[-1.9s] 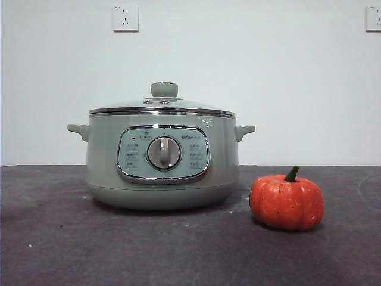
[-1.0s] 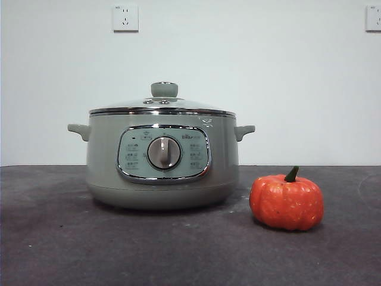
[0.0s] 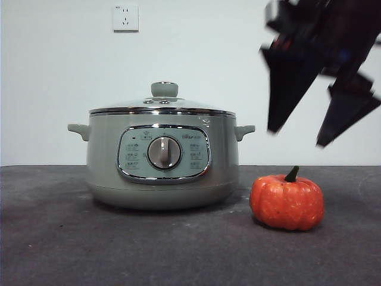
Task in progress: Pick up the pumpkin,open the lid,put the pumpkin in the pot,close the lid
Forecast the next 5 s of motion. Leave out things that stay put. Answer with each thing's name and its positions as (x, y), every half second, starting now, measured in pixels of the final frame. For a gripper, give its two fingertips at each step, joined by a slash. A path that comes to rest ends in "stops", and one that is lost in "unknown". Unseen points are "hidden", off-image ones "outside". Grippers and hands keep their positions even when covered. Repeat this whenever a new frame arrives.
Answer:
orange pumpkin: (286, 201) (287, 199) (296, 99) (317, 24) (326, 2) (325, 2) (325, 2) (313, 3) (253, 25) (177, 74) hidden
glass pot lid with green knob: (163, 103) (163, 103) (163, 103) (163, 103) (163, 103) (163, 103) (163, 103) (144, 72) (116, 25) hidden hidden
left gripper: outside outside (29, 4)/(60, 0) (101, 35)/(133, 24) (147, 78)/(181, 68) (152, 95)/(184, 89) (153, 98)/(182, 94) (136, 61)/(161, 58) (108, 7)/(135, 2) outside outside
right gripper: (273, 132)/(320, 146) (259, 201)/(316, 193) (268, 96)/(328, 98) outside outside outside outside outside (227, 18)/(280, 30) (154, 83)/(197, 95) (147, 150)/(190, 156)

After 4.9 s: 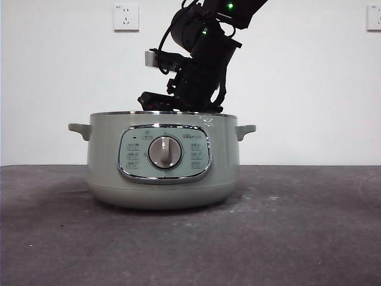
glass pot lid with green knob: hidden hidden (109, 15) (152, 71) (162, 100) (163, 102) stops
left gripper: outside outside outside (144, 56)/(170, 54) (155, 90)/(180, 88) (156, 94)/(181, 93) (156, 97)/(182, 95) (152, 85)/(181, 77) (128, 23)/(160, 1) outside outside

